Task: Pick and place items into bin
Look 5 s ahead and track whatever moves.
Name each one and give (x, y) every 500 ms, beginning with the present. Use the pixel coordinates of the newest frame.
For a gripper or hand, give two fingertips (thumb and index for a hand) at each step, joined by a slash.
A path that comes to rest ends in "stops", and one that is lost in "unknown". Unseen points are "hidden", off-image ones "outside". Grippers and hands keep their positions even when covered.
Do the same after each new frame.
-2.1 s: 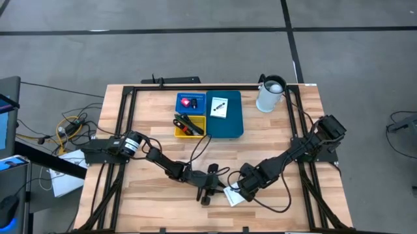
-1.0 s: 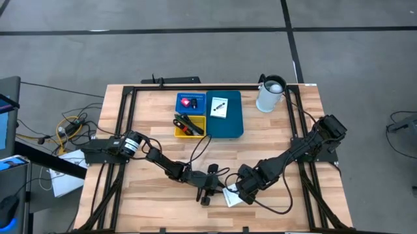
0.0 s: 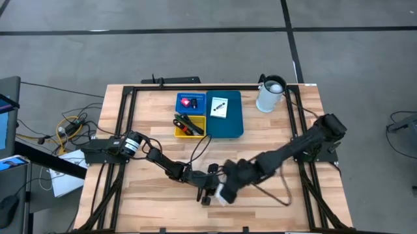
white box with printed label: (229, 194) (248, 194) (242, 192) (240, 193) (238, 195) (236, 197) (235, 197) (235, 198) (234, 198) (233, 197) (234, 194)
robot's right gripper: (226, 191)/(228, 187) (228, 191)/(230, 186) (251, 193)/(255, 187) (247, 203)/(253, 193) (245, 203)/(248, 192) (245, 207)/(247, 195) (244, 204)/(246, 192) (243, 204)/(246, 193) (240, 205)/(243, 194) (235, 200)/(241, 192) (234, 197)/(241, 190)

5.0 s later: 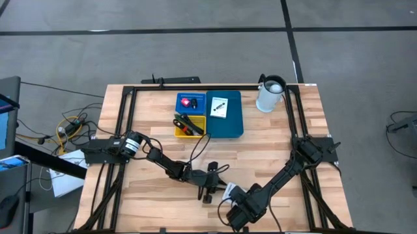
white box with printed label: (234, 194) (237, 194) (247, 183) (252, 174) (248, 165) (235, 138) (227, 121) (227, 120) (229, 122) stops
robot's left gripper: (224, 188)/(224, 192) (224, 188)/(224, 192) (224, 189)/(223, 193) (224, 188)/(223, 192) (223, 189)/(222, 193) (218, 189)/(217, 193) (217, 188)/(216, 192) (217, 188)/(216, 192) (214, 186)/(213, 190) (194, 161)/(194, 165) (165, 145)/(165, 149)
robot's right gripper: (234, 197)/(241, 190) (237, 194)/(238, 194) (247, 184)/(247, 184) (251, 185)/(251, 185) (250, 176)/(250, 176) (239, 148)/(239, 148) (233, 129)/(233, 129) (229, 126)/(231, 122) (232, 119)/(235, 114) (252, 115)/(256, 110) (256, 133)/(258, 127)

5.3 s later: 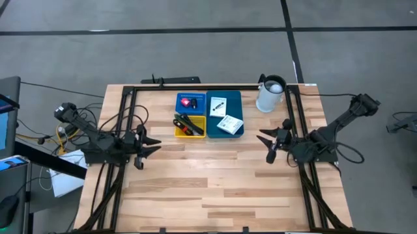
robot's left gripper: (162, 143)/(161, 147) (162, 141)/(162, 145) (162, 141)/(163, 145) (162, 138)/(162, 142) (162, 138)/(162, 142) (160, 139)/(161, 143) (158, 134)/(159, 137) stops
robot's right gripper: (257, 135)/(259, 130) (260, 150)/(260, 145) (271, 151)/(270, 145) (264, 150)/(264, 145) stops

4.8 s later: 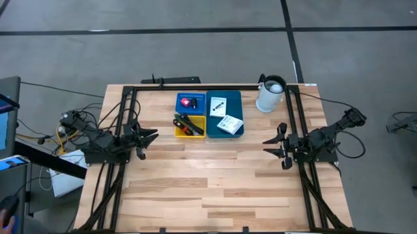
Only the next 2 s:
human hand: (0, 222)/(4, 210) (0, 208)/(8, 199) stops

